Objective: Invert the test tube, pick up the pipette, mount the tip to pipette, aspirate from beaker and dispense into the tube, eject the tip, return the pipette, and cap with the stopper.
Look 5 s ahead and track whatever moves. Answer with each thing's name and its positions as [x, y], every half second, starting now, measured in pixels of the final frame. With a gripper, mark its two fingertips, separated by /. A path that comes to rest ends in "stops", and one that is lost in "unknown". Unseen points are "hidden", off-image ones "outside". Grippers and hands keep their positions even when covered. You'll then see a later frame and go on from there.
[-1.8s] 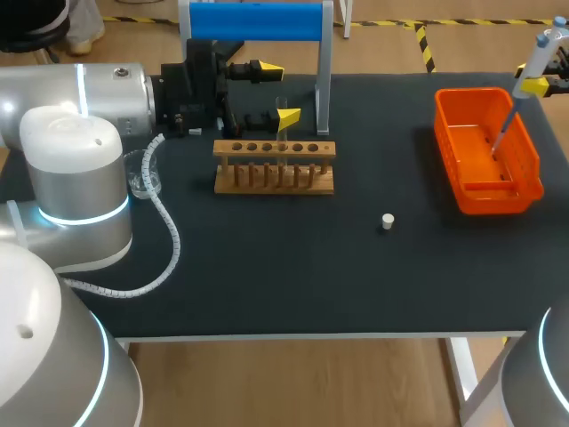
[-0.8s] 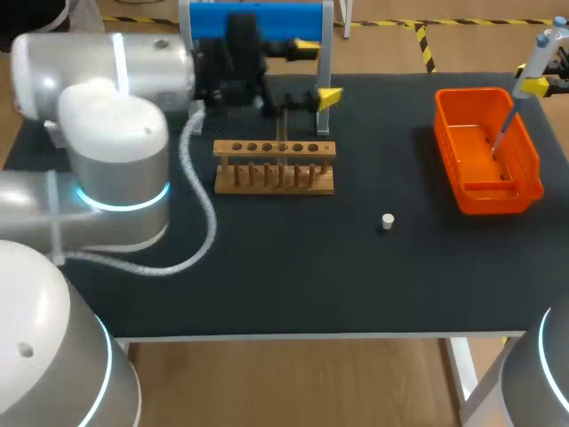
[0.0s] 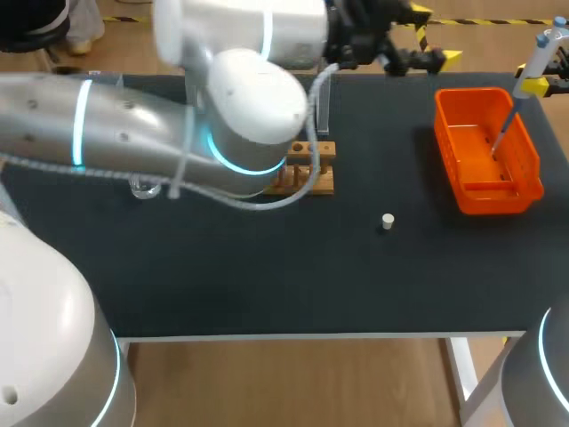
robot's left gripper: [435, 16]/[460, 52] [488, 12]/[514, 47] [509, 26]/[515, 35] [512, 31]/[512, 31] [531, 27]/[531, 27] [545, 26]/[545, 26] stops

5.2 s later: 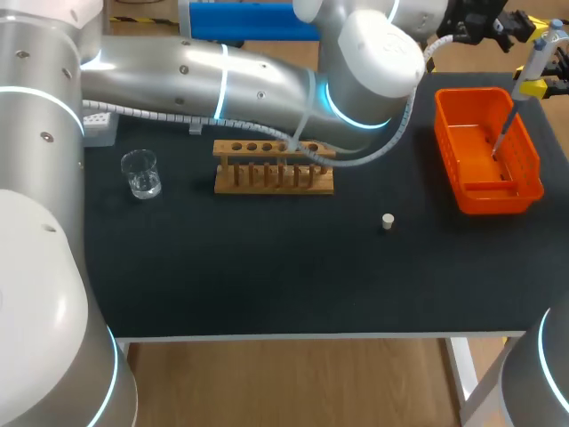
clear pipette tip: [498, 144] [499, 145] [499, 146] [499, 147] [500, 148] [498, 152] [495, 160] [493, 165] stops
robot's left gripper: [547, 27]/[547, 27] [546, 30]/[546, 30] [545, 33]/[545, 33] [543, 35]/[543, 35] [542, 36]/[542, 36] [542, 38]/[542, 38] [542, 39]/[542, 39] [541, 38]/[541, 38] [537, 10]/[543, 20] outside/[521, 34] [471, 34]/[488, 71]

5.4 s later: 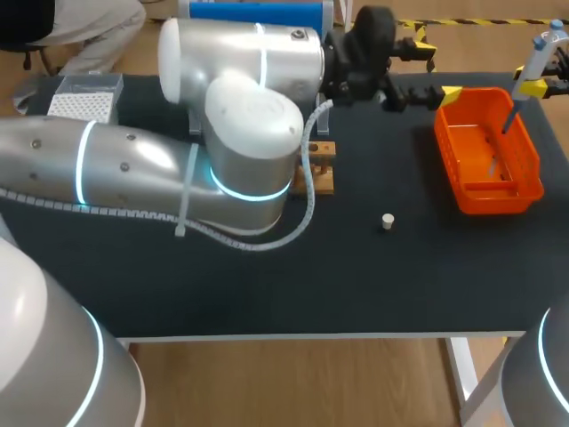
white and blue pipette: [533, 69] [533, 69] [533, 69] [533, 69] [533, 69] [533, 69] [533, 69] [530, 70] [525, 70] [504, 75] [472, 84]
robot's left gripper: [437, 54]/[459, 89] [437, 55]/[460, 90] [428, 56]/[445, 93] [379, 65]/[398, 102] [339, 87]/[360, 122] [321, 84]/[340, 120] stops
robot's right gripper: [517, 86]/[512, 77] [517, 86]/[512, 77] [517, 86]/[512, 77] [517, 86]/[512, 77] [517, 86]/[512, 77] [517, 86]/[512, 77] [517, 86]/[512, 77] [517, 86]/[512, 77] [517, 85]/[512, 76] [491, 89]/[486, 80] [446, 102]/[442, 92]

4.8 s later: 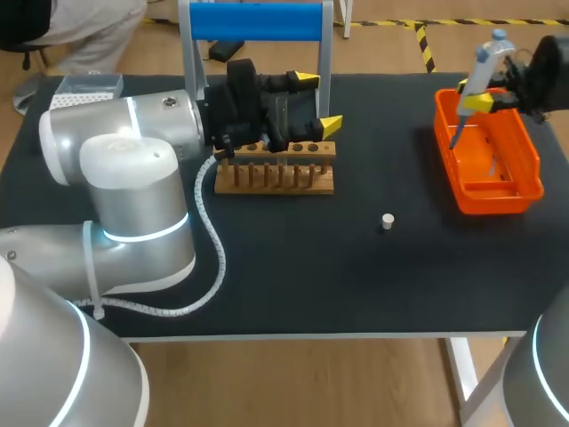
white and blue pipette: [477, 83] [464, 85] [425, 99] [386, 112] [351, 115] [331, 108] [324, 107] stops
robot's left gripper: [321, 82]/[341, 117] [321, 81]/[341, 117] [321, 81]/[341, 116] [321, 81]/[341, 117] [321, 81]/[341, 117] [321, 81]/[341, 117] [321, 81]/[341, 117] [324, 86]/[338, 111] [327, 92]/[333, 102] stops
robot's right gripper: [459, 101]/[454, 91] [446, 103]/[443, 93] [419, 116]/[415, 106] [369, 129]/[366, 118] [333, 131]/[331, 120] [312, 123]/[309, 112] [305, 122]/[303, 111] [301, 119]/[299, 108] [300, 123]/[299, 112] [326, 130]/[321, 98] [378, 106]/[380, 72]

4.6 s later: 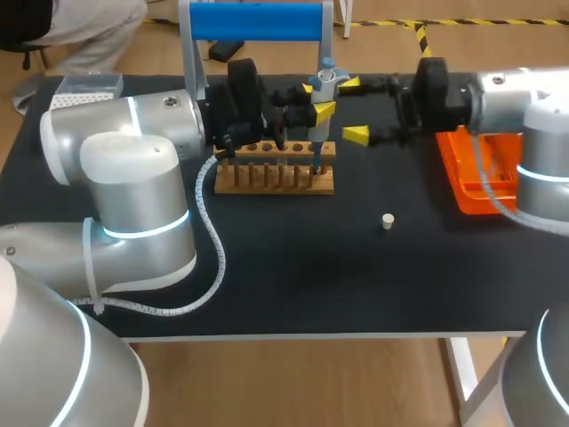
white and blue pipette: [322, 109] [322, 109] [322, 109] [322, 109] [322, 109] [322, 109] [314, 108] [281, 98] [232, 77] [208, 57] [204, 50]
robot's left gripper: [329, 94]/[334, 103] [329, 94]/[334, 103] [329, 94]/[334, 103] [329, 94]/[334, 103] [329, 94]/[334, 103] [329, 94]/[334, 103] [328, 94]/[333, 103] [290, 84]/[297, 93] [236, 63]/[243, 72] [211, 38]/[218, 46] [213, 36]/[220, 43]
robot's right gripper: [338, 130]/[332, 93] [380, 96]/[385, 63] [349, 63]/[360, 32] [323, 49]/[336, 19] stops

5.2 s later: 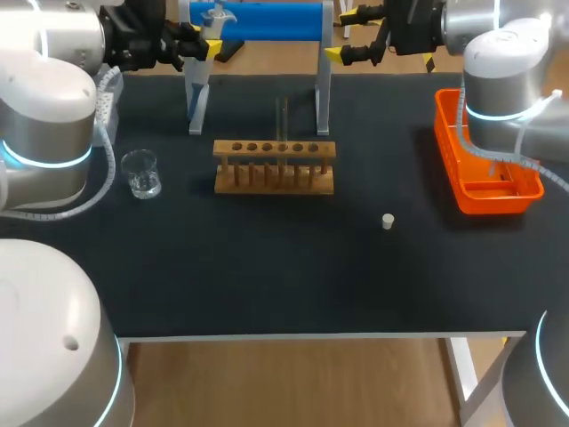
white and blue pipette: [204, 50] [187, 46] [185, 41] [189, 36] [198, 31] [205, 29] hidden hidden hidden hidden hidden
robot's left gripper: [213, 36]/[220, 43] [193, 30]/[201, 36] [188, 25]/[199, 29] [188, 16]/[199, 20] [194, 14]/[205, 16] [197, 12]/[209, 14] [199, 10]/[211, 11] [202, 14]/[214, 15] [205, 18]/[216, 20] [207, 21]/[218, 23] [199, 23]/[228, 25]

